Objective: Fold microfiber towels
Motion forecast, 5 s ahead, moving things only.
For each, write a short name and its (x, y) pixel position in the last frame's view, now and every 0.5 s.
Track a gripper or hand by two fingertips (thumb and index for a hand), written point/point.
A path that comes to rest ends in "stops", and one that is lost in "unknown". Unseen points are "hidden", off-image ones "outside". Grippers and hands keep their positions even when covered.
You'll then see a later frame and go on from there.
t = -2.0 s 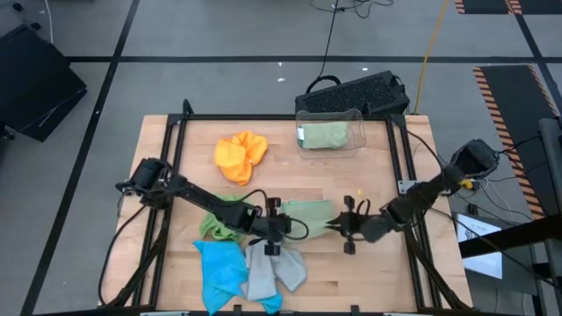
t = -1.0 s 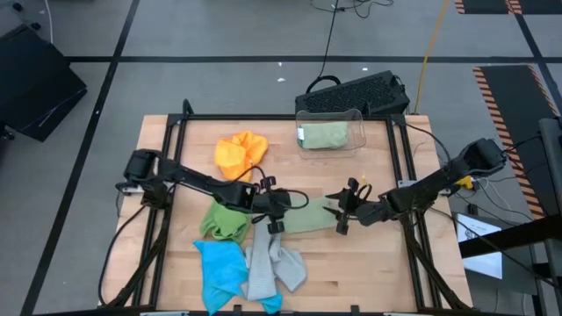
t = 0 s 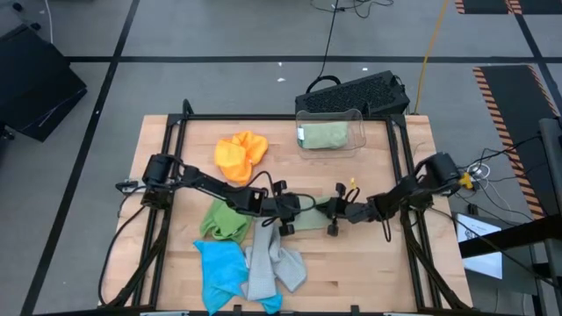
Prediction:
pale green towel: (308, 214) (308, 214) (308, 214) (308, 213) (310, 209) (311, 205) (312, 197) (314, 179) (317, 158) (326, 132) (327, 128)
robot's left gripper: (299, 204)/(300, 212) (301, 202)/(302, 210) (306, 219)/(306, 234) (303, 216)/(303, 231) (303, 208)/(303, 209) (305, 208)/(305, 209) (306, 207)/(306, 208) (305, 195)/(306, 201) (302, 160)/(305, 174) (309, 132)/(315, 149) (319, 125)/(322, 143)
robot's right gripper: (315, 207)/(315, 207) (313, 206)/(313, 206) (328, 206)/(329, 206) (323, 208)/(323, 206) (324, 222)/(324, 213) (315, 219)/(316, 205) (309, 208)/(311, 199) (312, 190)/(313, 189) (323, 155)/(324, 154) (330, 126)/(331, 126) (328, 123)/(329, 122)

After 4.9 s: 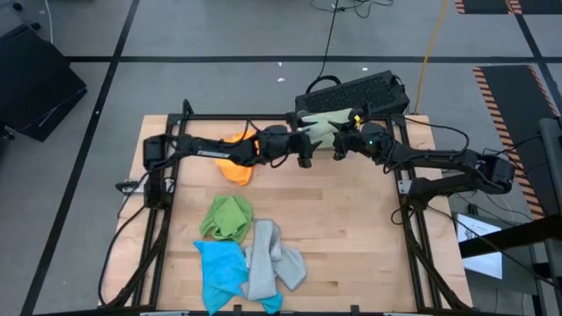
hand on the left: outside outside (286, 314)/(281, 309) (276, 314)/(270, 309) outside outside outside (287, 312)/(282, 304) (288, 313)/(283, 304) stops
hand on the right: outside outside (387, 314)/(391, 310) (379, 312)/(381, 303) (377, 307)/(377, 296) (377, 304)/(375, 293) (377, 303)/(376, 292) (377, 302)/(376, 290) (374, 300)/(363, 286) (371, 300)/(351, 283) (369, 304)/(358, 290)
robot's left gripper: (317, 123)/(321, 141) (316, 127)/(317, 131) (314, 118)/(314, 123) (300, 104)/(303, 113) (297, 106)/(300, 114) (306, 114)/(309, 123) (305, 114)/(308, 125) (308, 116)/(308, 118) (306, 113)/(307, 116) (312, 119)/(312, 122) (312, 120)/(313, 122)
robot's right gripper: (328, 124)/(328, 123) (328, 127)/(328, 126) (330, 128)/(330, 127) (327, 123)/(327, 122) (323, 115)/(323, 114) (323, 109)/(323, 108) (323, 112)/(323, 110) (325, 119)/(325, 118) (327, 124)/(326, 122) (325, 130)/(324, 123) (324, 132)/(323, 122)

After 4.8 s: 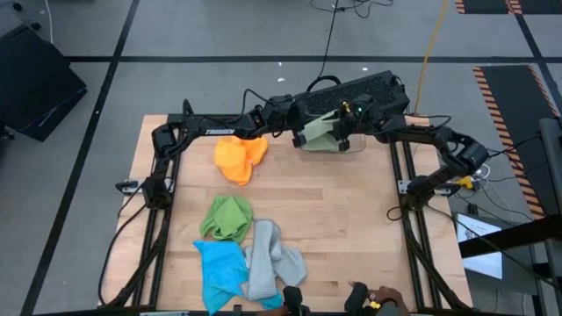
pale green towel: (320, 128) (321, 131) (323, 136) (324, 140) stops
hand on the right: (370, 300)/(350, 283) (369, 309)/(370, 301) outside outside outside outside outside outside outside outside outside
robot's left gripper: (311, 118)/(312, 120) (312, 120)/(313, 123) (314, 128)/(314, 130) (303, 125)/(304, 128) (302, 131)/(302, 134) (302, 141)/(302, 143) (295, 151)/(296, 154) (281, 172)/(282, 175) (267, 215)/(267, 223) (252, 250)/(248, 266) (253, 266)/(249, 277)
robot's right gripper: (323, 129)/(322, 120) (324, 136)/(324, 127) (330, 140)/(332, 131) (329, 145)/(330, 138) (333, 131)/(333, 130) (334, 131)/(334, 131) (331, 126)/(331, 126) (325, 149)/(325, 149) (321, 184)/(321, 184) (313, 207)/(313, 207) (309, 218)/(309, 218)

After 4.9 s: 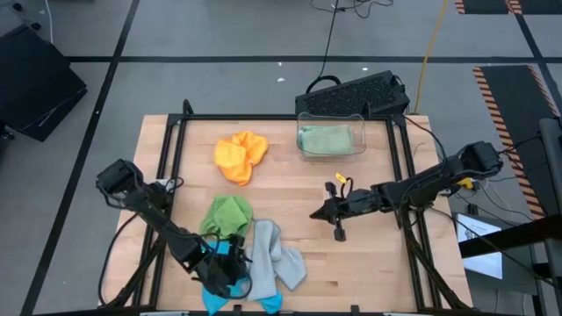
grey towel: (272, 262) (275, 255) (278, 248) (293, 214) (296, 195) (298, 192) (297, 199) (295, 201) (294, 203) (292, 208) (291, 212)
robot's left gripper: (253, 264)/(249, 276) (260, 263)/(257, 270) (272, 241)/(272, 242) (288, 196)/(288, 196) (290, 181)/(291, 181) (296, 177)/(296, 178) (297, 201)/(297, 203) (280, 205)/(281, 217) (279, 202)/(281, 214) (283, 206)/(283, 206) (274, 214)/(274, 214)
robot's right gripper: (310, 217)/(310, 217) (308, 217)/(308, 217) (307, 214)/(307, 214) (306, 208)/(307, 205) (303, 203)/(307, 193) (298, 194)/(306, 180) (296, 203)/(298, 194) (296, 200)/(297, 196) (297, 196)/(297, 194) (296, 196)/(297, 192) (303, 220)/(304, 209)

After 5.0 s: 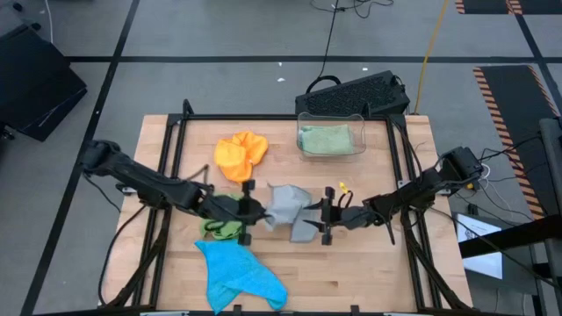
grey towel: (291, 212) (288, 212) (286, 212) (284, 214) (282, 216) (283, 219) (285, 223) (292, 234) (296, 235) stops
robot's left gripper: (274, 214)/(274, 214) (268, 190)/(268, 191) (274, 205)/(274, 206) (268, 214)/(268, 215) (252, 238)/(252, 238) (257, 229)/(257, 230) (257, 229)/(257, 229) (252, 205)/(253, 206) (256, 204)/(256, 205) (258, 205)/(258, 205) (261, 205)/(262, 205)
robot's right gripper: (303, 220)/(304, 209) (303, 221)/(307, 207) (298, 207)/(305, 194) (298, 224)/(301, 210) (289, 211)/(294, 199) (287, 198)/(291, 188) (295, 214)/(295, 213) (311, 243)/(311, 242) (310, 211)/(318, 202) (312, 195)/(321, 189) (309, 197)/(317, 191)

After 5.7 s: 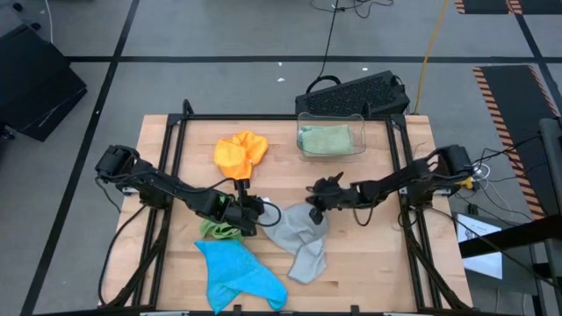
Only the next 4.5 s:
grey towel: (298, 235) (301, 225) (304, 215) (305, 209) (307, 208) (310, 218) (311, 225) (310, 225) (310, 223) (311, 230)
robot's left gripper: (262, 203)/(262, 203) (274, 216)/(274, 217) (263, 197)/(263, 198) (272, 177)/(272, 178) (272, 177)/(272, 178) (283, 199)/(283, 199) (283, 217)/(283, 218) (276, 174)/(276, 174) (272, 201)/(272, 202) (272, 229)/(272, 229)
robot's right gripper: (306, 199)/(306, 199) (322, 198)/(322, 198) (348, 183)/(348, 183) (346, 171)/(346, 171) (342, 182)/(342, 182) (348, 178)/(348, 177) (364, 198)/(364, 198) (348, 179)/(349, 179) (340, 197)/(340, 197) (341, 213)/(341, 213)

